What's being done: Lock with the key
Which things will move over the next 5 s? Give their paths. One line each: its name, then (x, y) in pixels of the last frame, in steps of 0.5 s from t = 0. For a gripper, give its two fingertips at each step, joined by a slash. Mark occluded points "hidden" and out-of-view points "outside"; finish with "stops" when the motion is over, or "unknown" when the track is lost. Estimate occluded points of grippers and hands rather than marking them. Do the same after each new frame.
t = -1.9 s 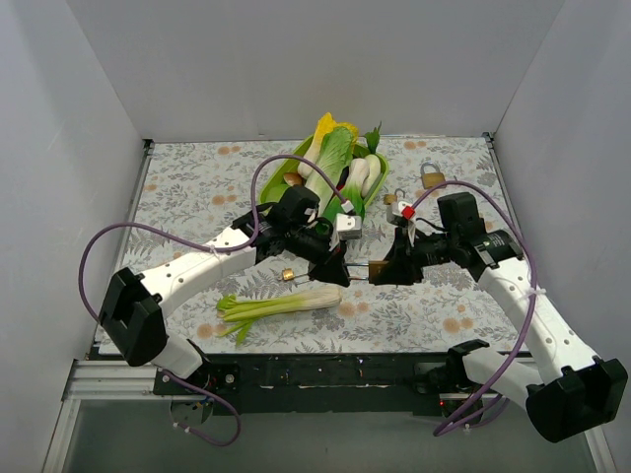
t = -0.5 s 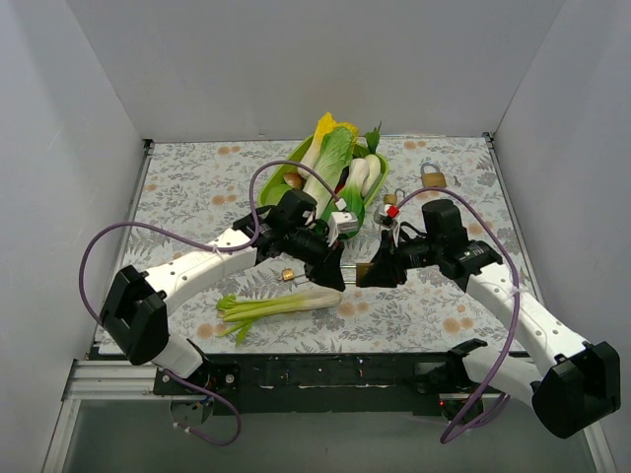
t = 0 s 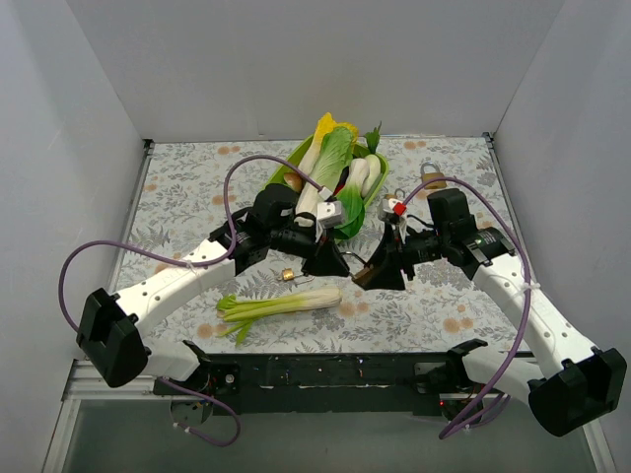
large brass padlock: (362, 272) (344, 281) (354, 259) (358, 254) (359, 261) (355, 253) (352, 242) (349, 232) (347, 233) (329, 190) (313, 207)
large silver keys: hidden (333, 302) (351, 291) (356, 280) (359, 288) (356, 284) (355, 270) (354, 261) (355, 265) (354, 271) (436, 207)
robot's left gripper: (349, 270)/(349, 273) (348, 267)/(348, 270) (355, 240)/(356, 242) (359, 236)/(359, 237) (360, 237)/(363, 244) (364, 240)/(364, 240) (356, 215)/(356, 214) (353, 209)/(354, 209) (349, 208)/(349, 207) (324, 164)/(324, 164) (315, 184)/(316, 184)
robot's right gripper: (363, 284)/(363, 268) (368, 282)/(369, 265) (362, 280)/(366, 263) (354, 265)/(354, 264) (355, 275)/(355, 273) (353, 276)/(352, 267) (354, 264)/(356, 255) (352, 256)/(352, 254) (352, 258)/(352, 258) (357, 275)/(357, 275) (436, 208)/(436, 208)

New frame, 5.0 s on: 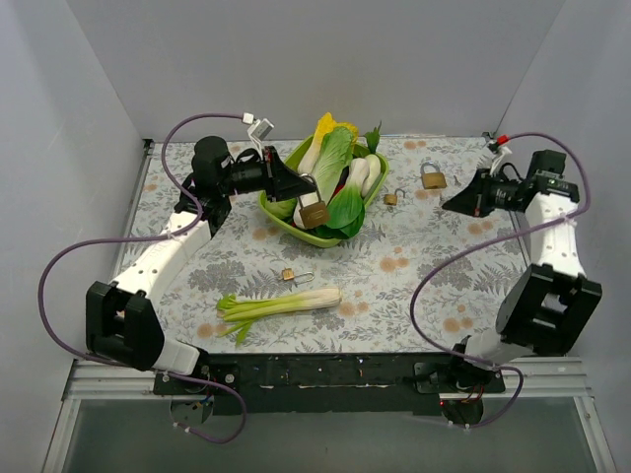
large brass padlock: (313, 208) (304, 222) (303, 223) (304, 226) (328, 224) (353, 223) (374, 222) (377, 219) (386, 217) (432, 223) (445, 220)
large silver keys: (441, 203) (466, 216) (467, 223) (463, 219) hidden hidden hidden hidden hidden hidden hidden
robot's left gripper: (314, 185)/(315, 186) (308, 202)/(309, 203) (307, 204)/(308, 205) (308, 206)/(309, 207) (315, 199)/(316, 199) (357, 203)/(359, 202) (373, 201)/(375, 201) (377, 200)/(378, 199) (367, 196)/(388, 185) (304, 154)/(332, 159) (274, 176)/(303, 181)
robot's right gripper: (442, 205)/(442, 205) (470, 215)/(470, 215) (474, 217)/(474, 217) (468, 212)/(469, 212) (468, 195)/(485, 191) (398, 203)/(423, 187) (366, 237)/(387, 223) (367, 232)/(385, 222) (377, 233)/(393, 225) (428, 231)/(446, 227) (436, 227)/(453, 225)

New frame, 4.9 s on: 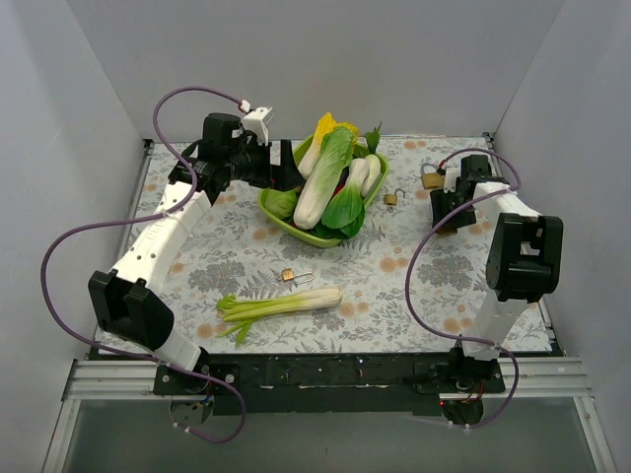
medium brass padlock: (392, 198) (392, 198) (392, 198) (392, 198) (392, 198) (392, 198) (392, 198) hidden hidden (403, 220) (405, 228)
small silver key: (390, 209) (390, 209) (390, 209) (390, 209) (390, 209) (390, 209) (390, 209) hidden hidden (404, 229) (410, 234)
robot's left gripper: (276, 175)/(305, 181) (273, 179)/(302, 183) (270, 180)/(301, 184) (265, 180)/(295, 182) (260, 184)/(290, 185) (259, 187)/(289, 187) (255, 192)/(285, 192) (251, 193)/(282, 193) (251, 193)/(282, 193) (253, 194)/(283, 193) (265, 186)/(291, 192)
robot's right gripper: (434, 229)/(452, 227) (435, 220)/(451, 218) (432, 216)/(455, 213) (414, 189)/(438, 185) (392, 194)/(414, 191) (383, 199)/(405, 199) (386, 201)/(404, 201) (394, 205)/(405, 204) (393, 226)/(413, 222) (394, 222)/(408, 220) (401, 226)/(411, 222)

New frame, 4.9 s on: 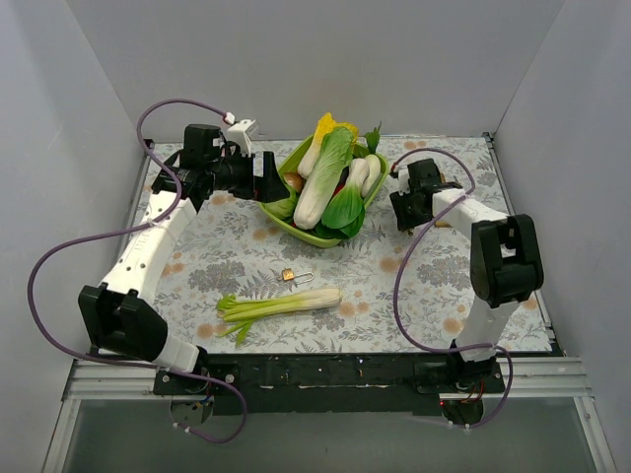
medium brass padlock: (407, 225) (392, 250) (377, 267) (370, 273) (367, 273) (368, 266) (369, 257) stops
small silver key: (410, 234) hidden hidden hidden (382, 275) hidden hidden hidden hidden hidden hidden
robot's left gripper: (262, 188)/(289, 192) (301, 209)/(311, 240) (355, 250)/(353, 276) (361, 262)/(360, 270) (358, 268)/(358, 271) (358, 260)/(359, 263) (361, 258)/(361, 260) (357, 247)/(358, 258) (351, 250)/(352, 259) (353, 253)/(353, 256) (357, 256)/(357, 259)
robot's right gripper: (400, 227)/(411, 224) (391, 246)/(396, 236) (376, 278)/(376, 269) (370, 281)/(368, 271) (368, 272)/(368, 247) (374, 269)/(375, 234) (371, 267)/(370, 255) (369, 262)/(369, 260) (369, 262)/(369, 259) (368, 261)/(368, 258) (366, 268)/(366, 265)

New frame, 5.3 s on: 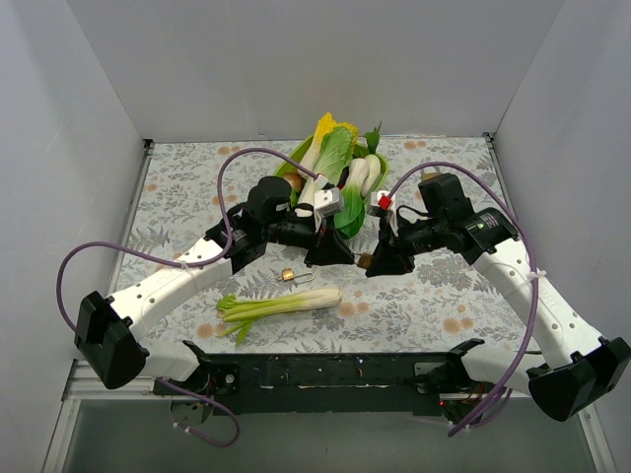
medium brass padlock: (363, 260) (360, 259) (357, 257) (352, 255) (352, 256) (352, 257) (344, 246) (340, 244) (338, 244) (339, 242) (345, 241)
small silver key: hidden hidden hidden (368, 258) (368, 260) (366, 261) (387, 259) (445, 250) (473, 253) (476, 254) (478, 253)
robot's left gripper: (357, 260)/(357, 262) (356, 261)/(356, 263) (350, 257)/(350, 259) (343, 254)/(344, 256) (344, 255)/(344, 257) (344, 255)/(344, 257) (334, 242)/(335, 244) (333, 242)/(333, 244) (331, 244)/(331, 246) (331, 242)/(332, 244) (337, 242)/(337, 243)
robot's right gripper: (363, 271)/(363, 269) (358, 270)/(359, 268) (356, 274)/(356, 262) (371, 262)/(372, 247) (367, 263)/(366, 256) (366, 260)/(366, 260) (384, 264)/(384, 264) (458, 248)/(458, 248) (476, 251)/(476, 251) (476, 254)/(476, 254) (471, 238)/(496, 232)

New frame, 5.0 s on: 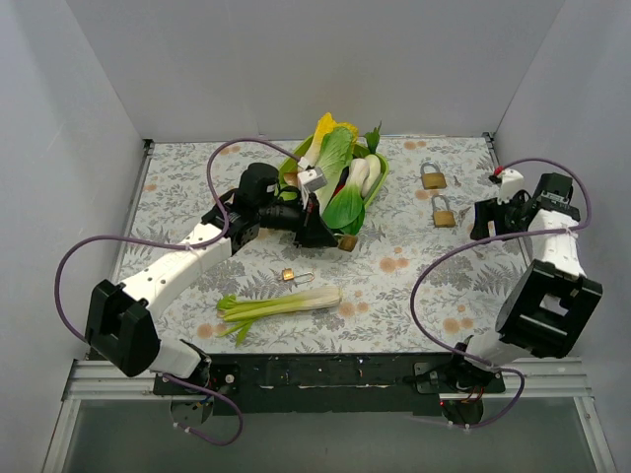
medium brass padlock: (345, 241) (355, 243) (360, 248) (363, 250) (386, 248) (413, 245) hidden hidden hidden hidden (454, 253)
robot's left gripper: (338, 241)/(338, 243) (347, 243)/(348, 243) (355, 248)/(356, 248) (356, 249)/(357, 249) (343, 239)/(357, 243) (296, 197)/(321, 207) (283, 222)/(309, 235) (282, 235)/(304, 255) (275, 264)/(291, 287) (275, 264)/(286, 282) (281, 267)/(289, 286)
robot's right gripper: (470, 235)/(495, 228) (386, 242)/(400, 209) (358, 266)/(363, 234) (359, 258)/(362, 239) (367, 256)/(371, 242) (432, 258)/(442, 253) (444, 260)/(455, 258) (446, 259)/(457, 257) (447, 256)/(460, 253) (442, 250)/(467, 245) (440, 231)/(468, 223)

